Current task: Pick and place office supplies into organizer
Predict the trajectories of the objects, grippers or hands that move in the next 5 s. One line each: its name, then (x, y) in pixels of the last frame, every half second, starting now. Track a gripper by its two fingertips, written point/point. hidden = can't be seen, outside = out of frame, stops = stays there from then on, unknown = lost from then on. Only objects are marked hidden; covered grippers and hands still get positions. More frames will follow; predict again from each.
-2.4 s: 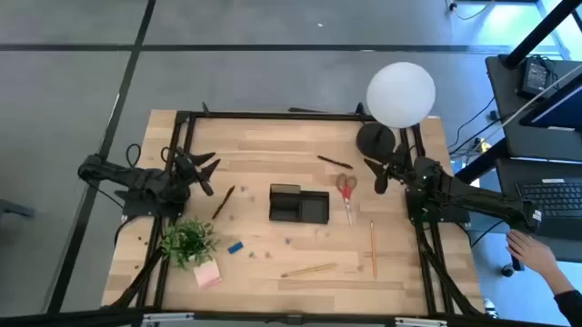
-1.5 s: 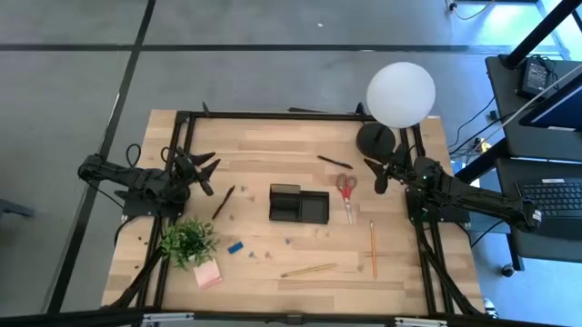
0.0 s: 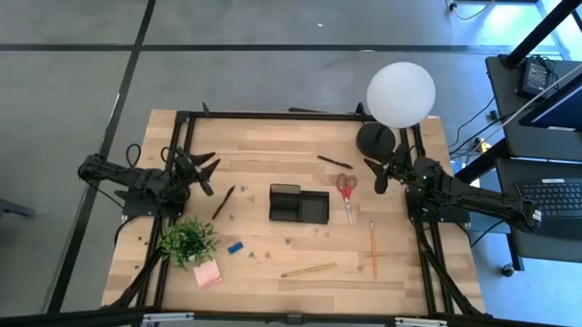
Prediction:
robot's right gripper: (364, 159)/(367, 153) (364, 159)/(367, 153) (365, 156)/(368, 152) (364, 156)/(369, 150) (365, 151)/(370, 142) (348, 166)/(357, 161) (344, 177)/(357, 175) (339, 184)/(353, 183) stops

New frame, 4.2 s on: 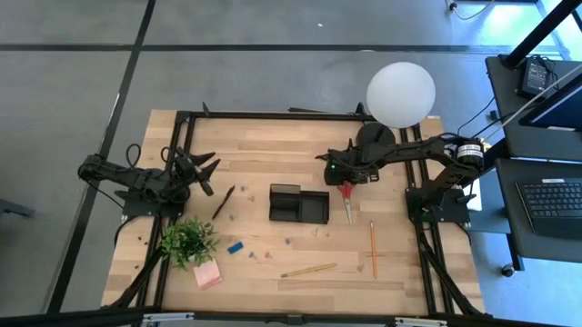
robot's right gripper: (340, 181)/(351, 181) (340, 182)/(349, 181) (340, 182)/(350, 182) (340, 182)/(350, 181) (341, 182)/(350, 181) (342, 186)/(351, 185) (342, 185)/(351, 185) (343, 185)/(350, 185) (343, 185)/(349, 184) (335, 178)/(339, 177) (334, 176)/(339, 174)

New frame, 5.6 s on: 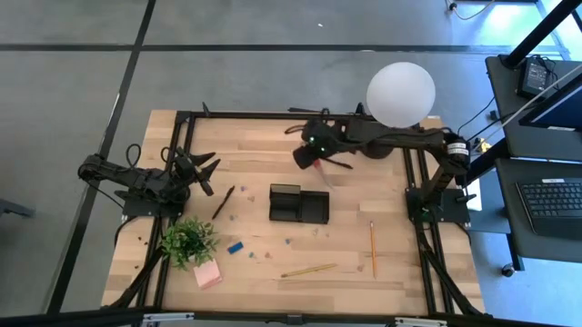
red-handled scissors: (316, 164) (276, 154) (274, 165) (272, 176) (277, 181) (281, 185) (280, 187) stops
robot's right gripper: (306, 153)/(310, 150) (268, 150)/(271, 144) (261, 162)/(264, 156) (263, 177)/(266, 171) (270, 180)/(272, 175) (277, 184)/(280, 179) (277, 185)/(280, 178) (276, 186)/(280, 177) (288, 166)/(293, 158) (321, 166)/(326, 161) (338, 161)/(343, 155)

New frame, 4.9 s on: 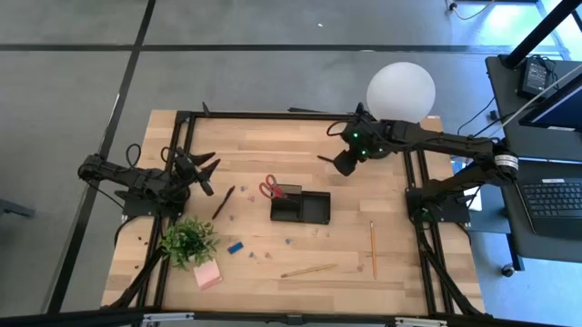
black pen: (335, 163) (335, 163) (335, 163) (335, 163) (335, 163) (336, 162) (337, 160) (325, 153) (298, 147) (280, 144) (272, 142)
robot's right gripper: (338, 162)/(344, 156) (338, 163)/(343, 157) (342, 165)/(346, 159) (339, 167)/(343, 161) (339, 171)/(343, 164) (342, 167)/(344, 165) (342, 167)/(344, 165) (331, 159)/(332, 157) (300, 154)/(300, 152) (283, 148)/(284, 147) (272, 151)/(273, 150)

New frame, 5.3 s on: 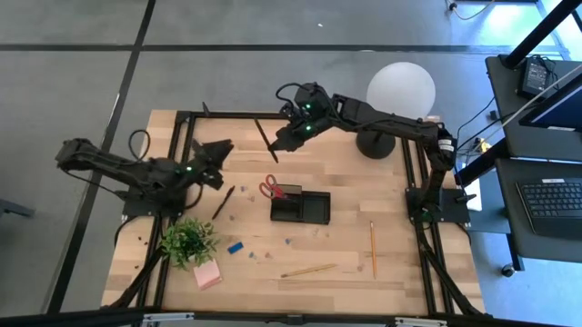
robot's left gripper: (233, 140)/(235, 145) (253, 142)/(253, 145) (261, 144)/(260, 147) (262, 143)/(262, 145) (264, 142)/(264, 144) (264, 143)/(264, 144) (264, 143)/(264, 144) (264, 143)/(264, 144) (263, 142)/(263, 143) (261, 140)/(262, 141) (266, 146)/(267, 149)
robot's right gripper: (269, 150)/(270, 149) (268, 152)/(270, 151) (267, 152)/(268, 152) (266, 153)/(267, 153) (265, 157)/(266, 156) (265, 157)/(266, 156) (265, 157)/(266, 156) (264, 157)/(267, 155) (266, 163)/(266, 157) (283, 157)/(282, 145) (290, 162)/(283, 147)

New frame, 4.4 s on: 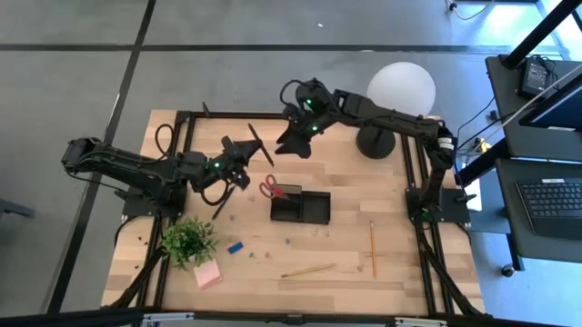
black pen: (261, 144) (262, 145) (268, 162) (274, 169) (280, 177) (280, 179) (283, 181) stops
robot's left gripper: (262, 141)/(262, 142) (263, 142)/(264, 144) (270, 157)/(271, 160) (280, 170)/(280, 173) (288, 178)/(287, 181) (282, 176)/(282, 179) (286, 181)/(286, 184) stops
robot's right gripper: (277, 154)/(278, 143) (291, 158)/(287, 143) (298, 158)/(294, 143) (325, 154)/(325, 138) (328, 157)/(327, 142) (327, 153)/(327, 138) (326, 157)/(326, 142) (326, 162)/(325, 147) (326, 167)/(324, 152) (305, 173)/(305, 158) (284, 176)/(284, 163)

